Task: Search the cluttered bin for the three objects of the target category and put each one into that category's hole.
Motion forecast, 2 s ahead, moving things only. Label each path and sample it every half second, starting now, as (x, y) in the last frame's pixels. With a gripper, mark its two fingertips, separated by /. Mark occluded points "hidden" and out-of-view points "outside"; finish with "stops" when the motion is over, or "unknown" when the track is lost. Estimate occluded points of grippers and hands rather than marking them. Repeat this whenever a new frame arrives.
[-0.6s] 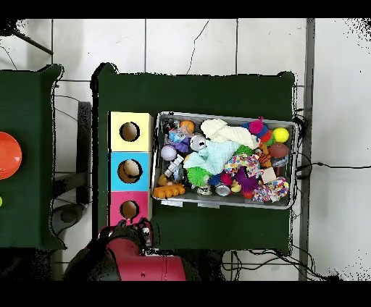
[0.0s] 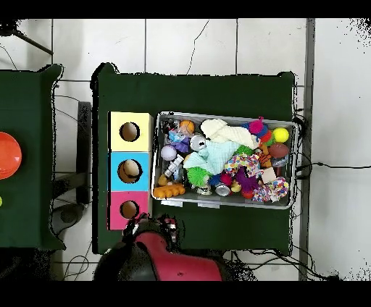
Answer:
gripper: (152, 213)/(167, 213) (186, 204)/(200, 206) (180, 202)/(193, 202) (169, 202)/(181, 201) (163, 206)/(175, 205)

